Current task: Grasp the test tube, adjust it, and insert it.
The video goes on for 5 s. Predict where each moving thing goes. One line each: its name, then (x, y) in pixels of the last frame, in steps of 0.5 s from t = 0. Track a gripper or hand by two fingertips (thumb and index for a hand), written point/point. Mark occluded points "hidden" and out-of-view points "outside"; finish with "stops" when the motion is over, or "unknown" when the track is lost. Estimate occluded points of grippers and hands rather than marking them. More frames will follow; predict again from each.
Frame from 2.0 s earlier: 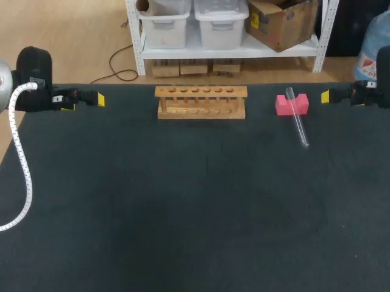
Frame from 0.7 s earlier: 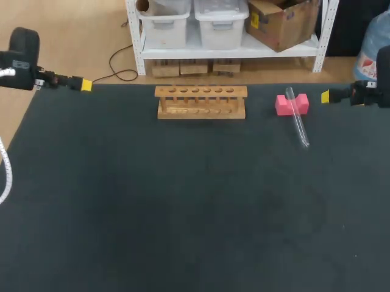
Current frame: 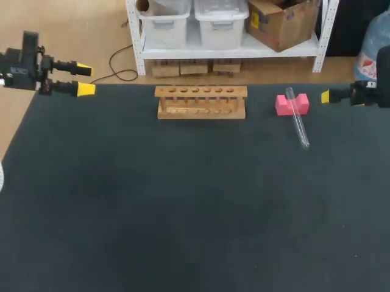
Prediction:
left gripper: (95, 89)/(93, 72) (116, 96)/(114, 77) (126, 96)/(124, 76) stops
right gripper: (322, 98)/(353, 102) (322, 98)/(353, 102) (322, 98)/(353, 102) (322, 98)/(353, 102) (320, 95)/(352, 96) (318, 91)/(350, 86) (308, 97)/(342, 89) (294, 108)/(326, 102) (291, 112)/(321, 105) (286, 112)/(316, 106) (280, 120)/(309, 115)

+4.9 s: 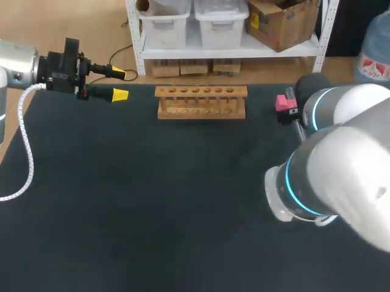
clear glass test tube: (297, 118) (297, 118) (297, 118) (297, 118) (297, 118) (297, 118) (297, 118) (298, 118) (299, 118) (301, 114) (298, 106)
right gripper: (280, 120)/(309, 115) (280, 121)/(308, 116) (279, 122)/(308, 116) (278, 123)/(307, 118) (279, 124)/(307, 119) (281, 125)/(308, 119) (288, 123)/(304, 119) (292, 122)/(303, 119) (296, 121)/(303, 119) (298, 118)/(305, 116) (295, 109)/(302, 108)

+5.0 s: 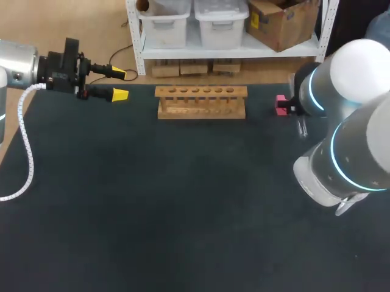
clear glass test tube: (298, 106) (290, 108) (273, 110) (247, 92) (232, 93) (225, 94) (222, 93) (221, 94) (220, 100) stops
right gripper: (295, 109)/(302, 108) (287, 111)/(294, 109) (270, 113)/(277, 112) (244, 96)/(250, 95) (229, 97)/(236, 96) (222, 99)/(229, 98) (219, 99)/(226, 98) (218, 100)/(225, 99) (216, 105)/(224, 105) (217, 107)/(224, 107) (218, 108)/(225, 108)

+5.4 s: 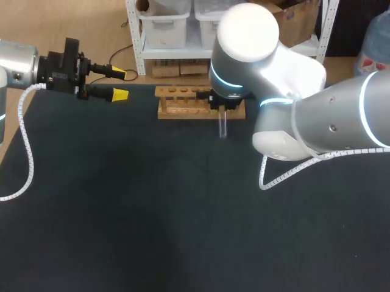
clear glass test tube: (222, 103) (226, 95) (230, 86) (234, 82) (236, 82) (237, 81) (237, 81) (237, 81) (236, 75) (236, 75) (234, 78)
right gripper: (218, 109)/(225, 109) (222, 100)/(230, 100) (226, 91)/(234, 91) (230, 86)/(238, 86) (233, 86)/(240, 86) (233, 86)/(240, 86) (233, 86)/(240, 86) (233, 86)/(241, 86) (233, 86)/(241, 86) (233, 86)/(241, 86) (231, 88)/(238, 88)
human hand: outside outside outside outside outside outside outside (240, 55)/(229, 57) (240, 58)/(227, 63) (335, 36)/(317, 43) outside

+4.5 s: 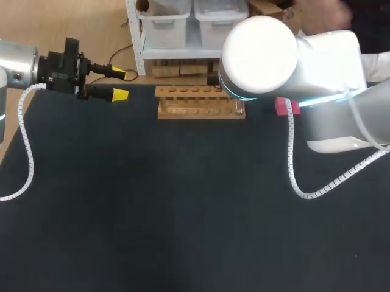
clear glass test tube: (236, 75) (234, 78) (225, 85) (220, 89) (218, 90) (216, 93) (214, 100) (215, 102) (217, 99) (220, 95) (224, 91)
right gripper: (233, 86)/(241, 86) (231, 88)/(238, 88) (223, 96)/(230, 95) (217, 100)/(225, 99) (216, 101)/(223, 100) (214, 103)/(221, 102) (212, 108)/(219, 108) (212, 109)/(219, 109) (213, 105)/(221, 105) (217, 100)/(224, 100) (220, 95)/(227, 94)
human hand: (335, 36)/(317, 43) outside outside outside outside (373, 1)/(379, 4) (378, 1)/(384, 5) (382, 1)/(388, 9) (373, 6)/(377, 15) (319, 24)/(317, 30) (265, 42)/(257, 45)

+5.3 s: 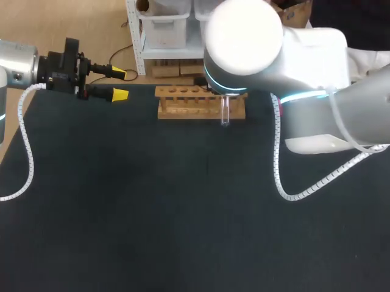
clear glass test tube: (225, 88) (226, 86) (226, 83) (224, 85) (221, 87) (218, 89) (215, 91) (214, 95) (214, 102) (214, 108) (215, 108)
right gripper: (222, 91)/(229, 91) (222, 92)/(230, 92) (223, 92)/(230, 92) (222, 95)/(229, 94) (219, 98)/(226, 97) (216, 99)/(223, 99) (213, 102)/(220, 101) (212, 105)/(219, 105) (211, 110)/(219, 110) stops
human hand: (232, 52)/(221, 54) (243, 44)/(231, 47) (255, 37)/(242, 40) outside outside outside outside outside outside outside outside

